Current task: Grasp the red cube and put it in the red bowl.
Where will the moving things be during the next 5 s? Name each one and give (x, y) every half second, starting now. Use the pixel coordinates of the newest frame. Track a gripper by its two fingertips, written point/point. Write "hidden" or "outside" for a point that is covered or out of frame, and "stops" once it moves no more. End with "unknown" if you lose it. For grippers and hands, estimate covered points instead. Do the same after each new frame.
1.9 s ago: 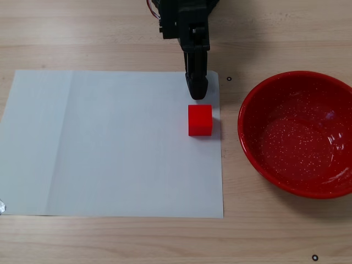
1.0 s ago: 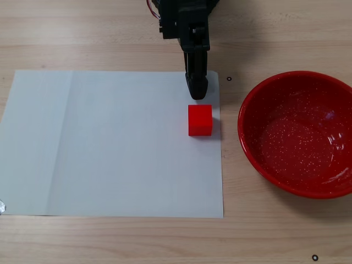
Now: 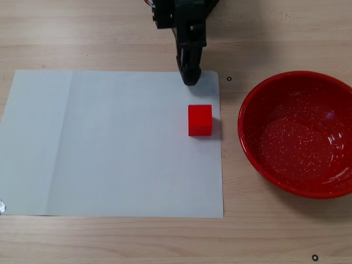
black robot gripper: (190, 84)/(189, 81) (188, 76)/(187, 73) (191, 81)/(190, 77) (193, 95)/(192, 89) (195, 115)/(194, 101) (199, 135)/(197, 107) (204, 146)/(200, 102) (205, 153)/(200, 102) (205, 157)/(200, 105) (204, 159)/(199, 108) (203, 160)/(199, 109)

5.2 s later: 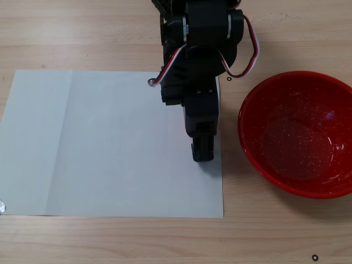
red cube: hidden hidden (196, 125) (195, 115) (252, 102) (299, 95) (309, 127) (316, 153) stops
black robot gripper: (203, 160)/(199, 109) (200, 155)/(197, 112) (196, 151)/(195, 114) (194, 137)/(193, 103) (265, 125)/(241, 91) (315, 117)/(282, 87) (321, 144)/(288, 115) (324, 145)/(290, 117) (313, 126)/(296, 113) (273, 104)/(264, 97) (228, 92)/(222, 85)

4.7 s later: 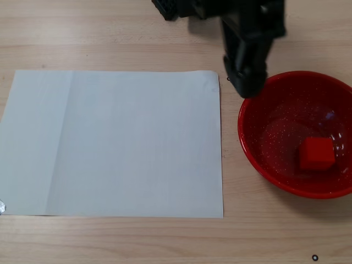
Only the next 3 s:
black robot gripper: (250, 95)/(242, 88) (213, 89)/(209, 84) (191, 88)/(190, 84) (194, 95)/(193, 91) (196, 101)/(195, 98) (199, 100)/(197, 97) (201, 98)/(199, 95)

